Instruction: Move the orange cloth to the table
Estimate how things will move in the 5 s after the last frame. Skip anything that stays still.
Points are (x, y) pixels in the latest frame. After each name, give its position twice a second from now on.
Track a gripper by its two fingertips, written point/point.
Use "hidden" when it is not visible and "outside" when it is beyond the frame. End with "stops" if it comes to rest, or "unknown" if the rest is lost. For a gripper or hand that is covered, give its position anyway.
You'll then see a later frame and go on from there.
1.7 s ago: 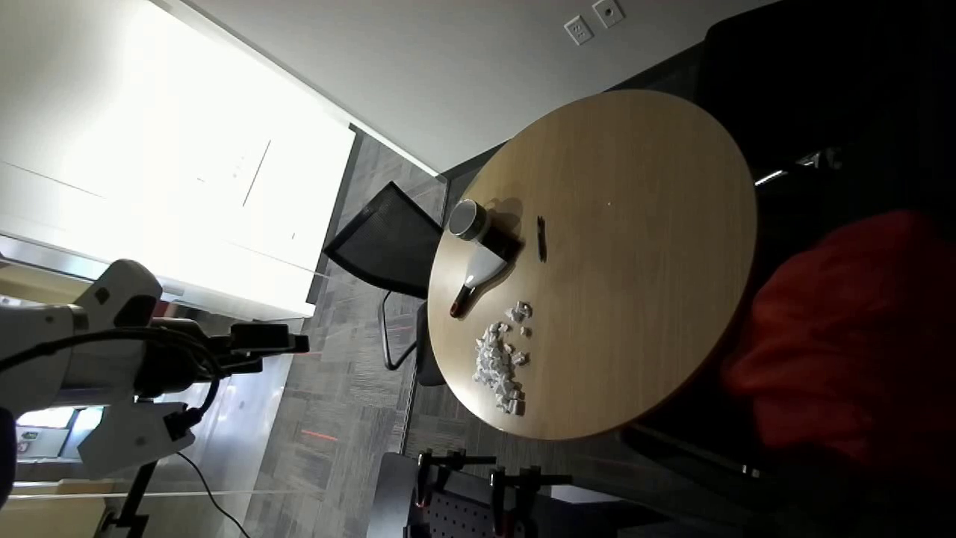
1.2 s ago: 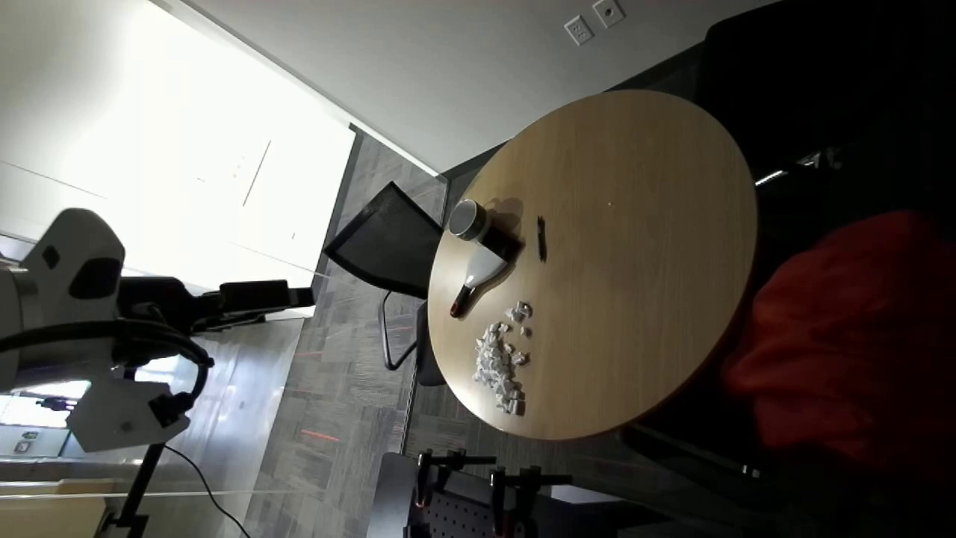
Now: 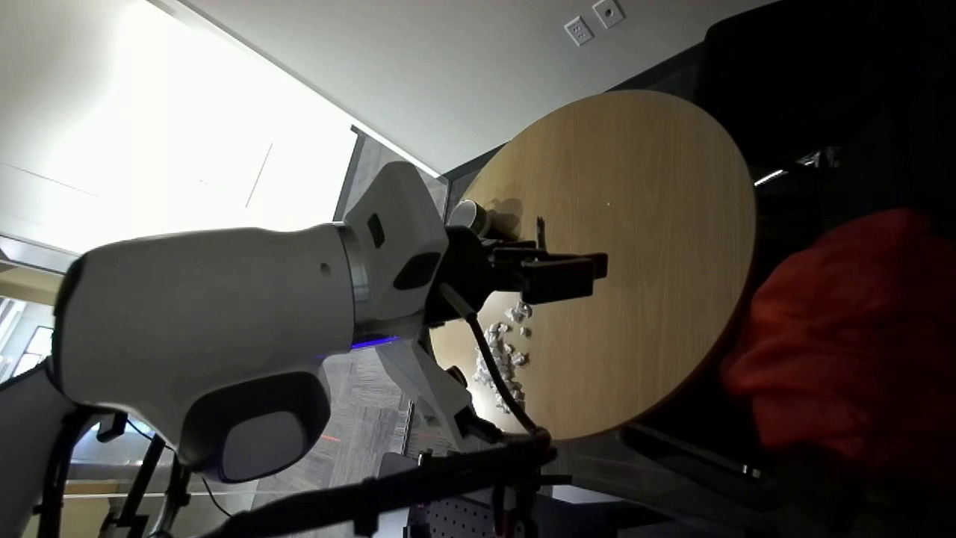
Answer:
gripper: (602, 262)/(537, 251) (696, 296)/(629, 253) (767, 364)/(701, 295) (764, 383)/(710, 305) (772, 408)/(731, 321) (794, 399)/(761, 307) (876, 414)/(866, 315) (906, 430)/(905, 335) (922, 406)/(921, 340) (935, 377)/(934, 357) (911, 357)/(909, 341)

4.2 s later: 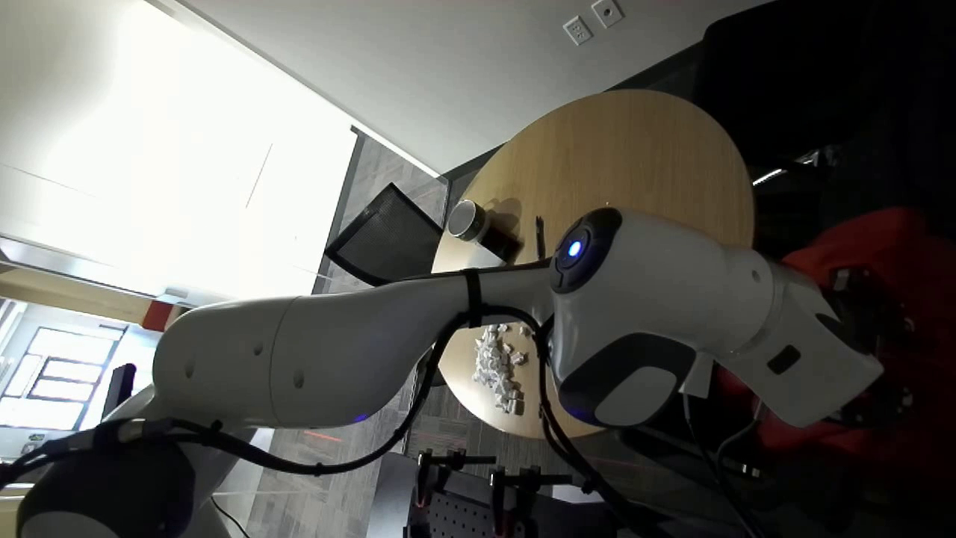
orange cloth: (848, 341) (840, 340) (832, 339) (823, 337) (808, 331) (775, 310) (730, 289) (682, 269) (634, 249) (642, 260) (654, 271)
gripper: (928, 394)/(927, 347) (934, 373)/(933, 357) (871, 329)/(866, 313) (710, 258)/(701, 247) (644, 253)/(636, 244) (624, 232)/(616, 224) (476, 129)/(468, 123) (448, 118)/(441, 113) (532, 153)/(525, 149) (554, 188)/(548, 184) (603, 247)/(597, 244)

